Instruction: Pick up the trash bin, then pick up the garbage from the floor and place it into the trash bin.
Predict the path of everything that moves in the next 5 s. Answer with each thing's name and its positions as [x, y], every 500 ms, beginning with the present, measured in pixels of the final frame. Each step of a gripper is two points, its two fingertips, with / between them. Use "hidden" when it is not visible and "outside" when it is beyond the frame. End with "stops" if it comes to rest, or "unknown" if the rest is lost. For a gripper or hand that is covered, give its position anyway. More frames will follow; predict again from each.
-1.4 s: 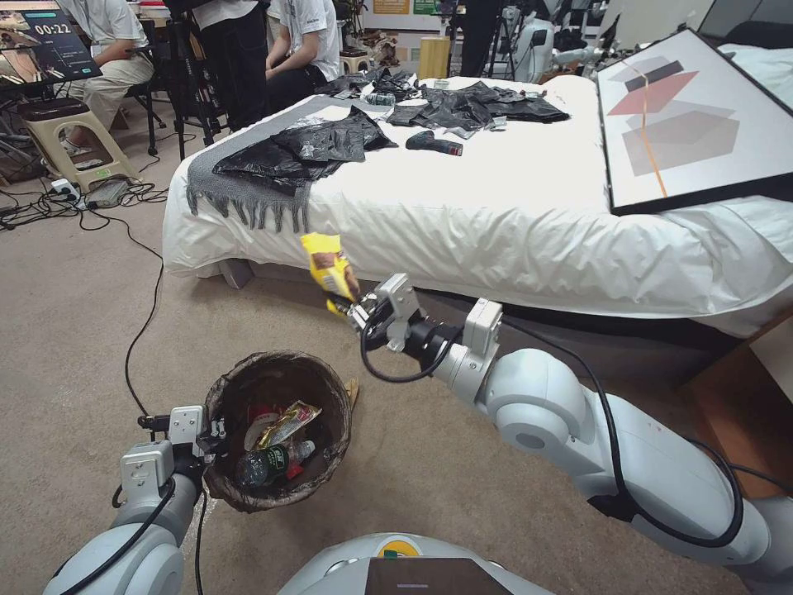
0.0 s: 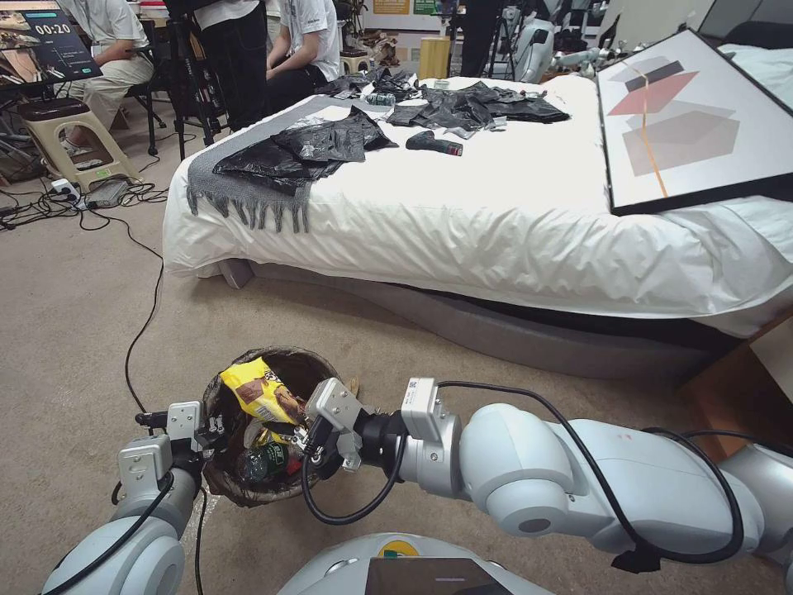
yellow snack bag: [264, 397] [279, 413] [295, 430] [307, 442] [304, 441] stops
brown paper bag: [339, 410] [339, 410] [339, 410] [339, 410] [339, 410] [340, 411] [351, 412] [384, 414] [425, 417] [447, 420] [447, 420]
robot's right gripper: [275, 426]/[275, 426] [292, 402]/[270, 432] [308, 380]/[263, 433] [335, 291]/[284, 329] [469, 257]/[418, 273] [562, 298]/[501, 306] [584, 307]/[519, 309] [580, 311]/[516, 312] [580, 312]/[516, 313] [571, 320]/[510, 319] [518, 340]/[469, 339]

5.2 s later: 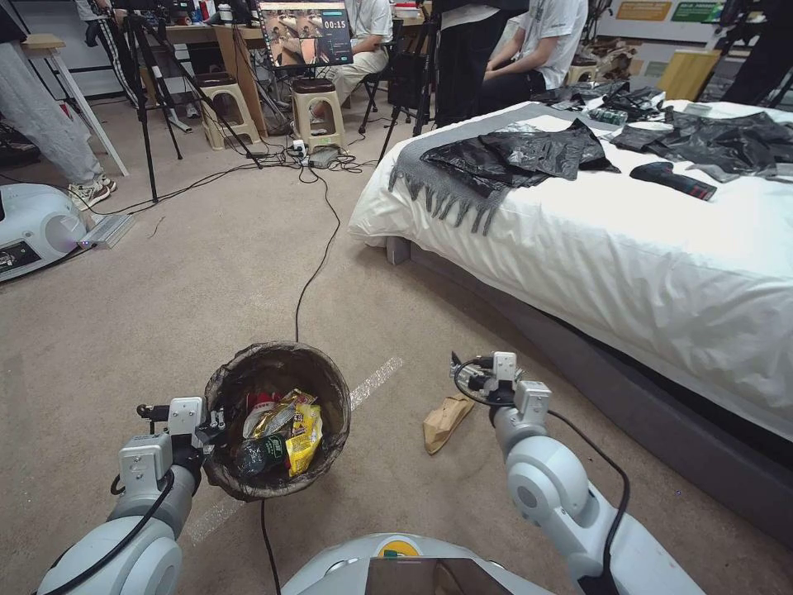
brown paper bag: [447, 420] [447, 420] [447, 420] [447, 420] [447, 420] [447, 420] [444, 419] [445, 412] [461, 363] [455, 296] [399, 264]
robot's right gripper: [497, 359]/[453, 355] [474, 394]/[434, 386] [467, 400]/[429, 391] [468, 410]/[430, 398] [472, 417]/[435, 406] [466, 415]/[432, 404] [450, 412]/[436, 408] [447, 408]/[446, 408] [463, 362]/[463, 362] [468, 294]/[468, 294] [403, 272]/[403, 272]

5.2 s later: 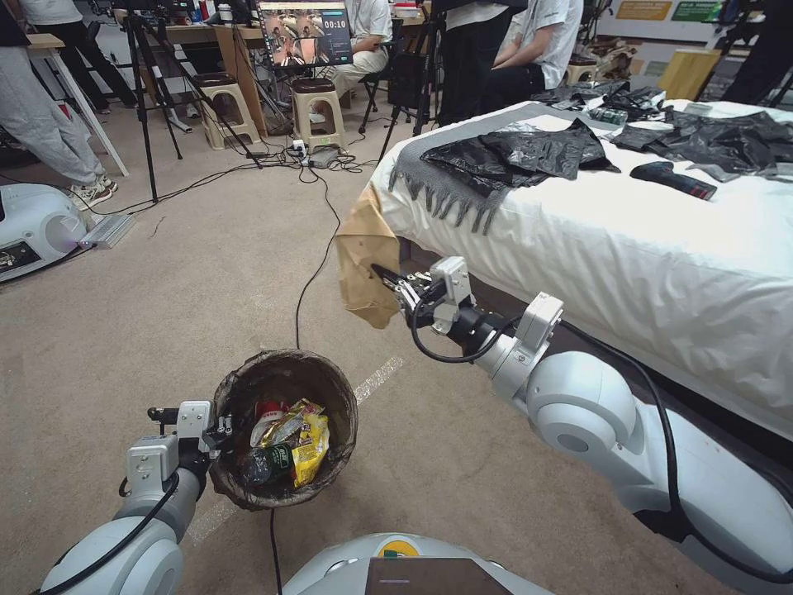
yellow snack bag: [311, 447] [315, 447] [313, 445] [313, 444] [310, 444] [301, 445] [301, 441] [301, 433] [294, 431] stops
brown paper bag: [368, 259] [304, 291] [292, 351] [283, 378] [294, 409] [290, 414] [292, 412] [291, 406] [286, 403] stops
robot's right gripper: [378, 269]/[378, 269] [318, 308]/[318, 308] [308, 356]/[308, 357] [297, 383]/[296, 383] [305, 391]/[299, 399] [320, 380]/[288, 412] [351, 311]/[303, 348] [431, 256]/[381, 279] [572, 268]/[508, 279] [599, 299]/[531, 300] [600, 303]/[532, 302]

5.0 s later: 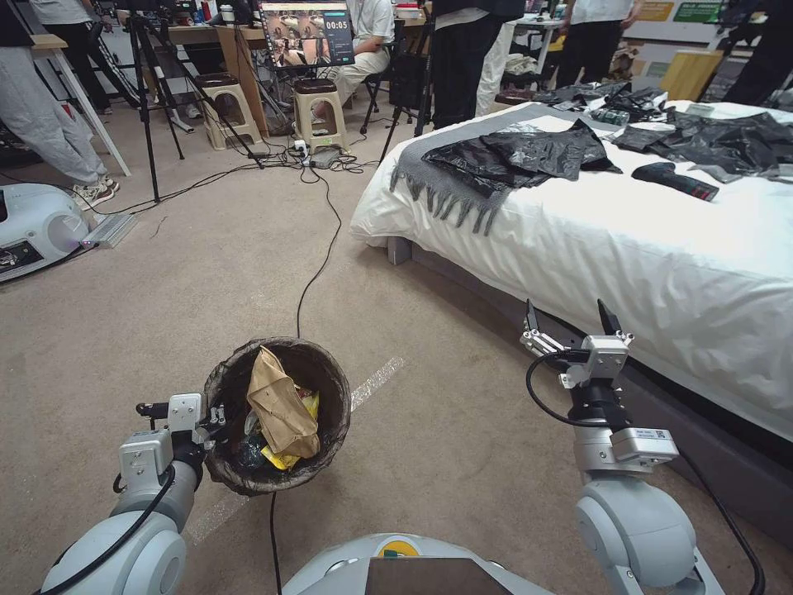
trash bin with dark liner: [276, 416] [278, 414] [280, 413] [280, 414] [281, 415] [282, 417] [283, 424] [286, 428] [292, 428] [297, 433] [300, 438]
yellow snack bag: [290, 433] [291, 430] [294, 429] [294, 430] [295, 432] [296, 433] [301, 438] [306, 441] [311, 441] [318, 445] [320, 450]
brown paper bag: [283, 405] [284, 403] [285, 402] [285, 403] [286, 404] [287, 406] [290, 412] [295, 416] [300, 416] [306, 420] [307, 425]
robot's left gripper: [220, 391]/[222, 391] [221, 389]/[223, 389] [223, 388]/[225, 388] [223, 388]/[224, 388] [223, 388]/[224, 387] [226, 393]/[228, 393] [219, 407]/[220, 406] [230, 417]/[232, 416] [237, 415]/[238, 414] [244, 418]/[245, 417] [246, 426]/[248, 425]
robot's right gripper: [600, 303]/[532, 302] [592, 308]/[526, 307] [590, 309]/[524, 308] [590, 309]/[524, 309] [589, 310]/[524, 309] [588, 310]/[523, 309] [587, 311]/[522, 309] [576, 318]/[513, 315] stops

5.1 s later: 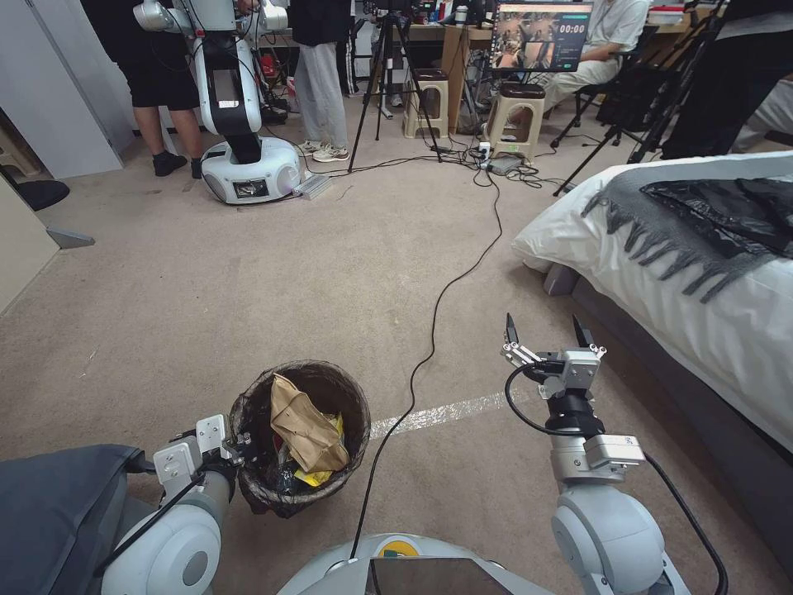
brown paper bag: [307, 426] [306, 432] [305, 438] [302, 439] stops
robot's left gripper: [247, 426]/[249, 426] [252, 432]/[253, 432] [251, 440]/[252, 439] [249, 447]/[251, 446] [237, 444]/[254, 437] [213, 438]/[261, 422] [183, 422]/[245, 405] [155, 350]/[230, 343] [151, 369]/[231, 364] [148, 380]/[229, 374] [148, 381]/[228, 374]
robot's right gripper: [573, 318]/[511, 316] [572, 318]/[510, 316] [571, 318]/[509, 317] [571, 319]/[509, 317] [569, 319]/[507, 318] [568, 319]/[506, 318] [572, 319]/[509, 317] [581, 332]/[517, 327] [590, 351]/[522, 347] [596, 355]/[525, 353] [596, 355]/[526, 352]

